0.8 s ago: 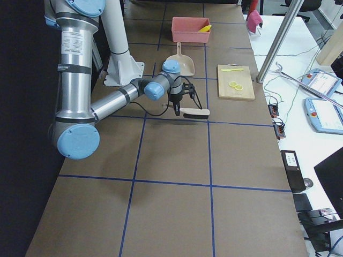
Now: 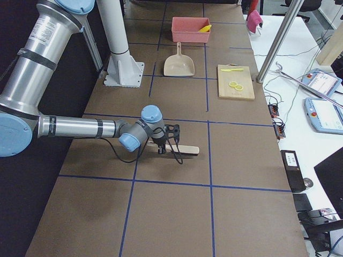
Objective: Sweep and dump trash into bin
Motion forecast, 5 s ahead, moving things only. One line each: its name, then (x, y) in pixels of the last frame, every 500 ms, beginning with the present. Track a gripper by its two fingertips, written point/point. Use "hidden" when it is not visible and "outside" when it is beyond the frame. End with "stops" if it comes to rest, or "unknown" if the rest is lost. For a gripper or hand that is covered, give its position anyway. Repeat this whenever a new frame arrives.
beige hand brush with black bristles: (176, 149) (177, 156) (177, 161) (177, 159) stops
robot's right gripper: (164, 150)/(164, 154) (165, 157)/(164, 161) (167, 159)/(166, 163) (168, 153)/(167, 164) (166, 143)/(166, 159) (166, 153)/(167, 170) (169, 163)/(171, 182) (169, 166)/(170, 186) (172, 165)/(172, 184) (172, 163)/(172, 183) (172, 162)/(172, 181)

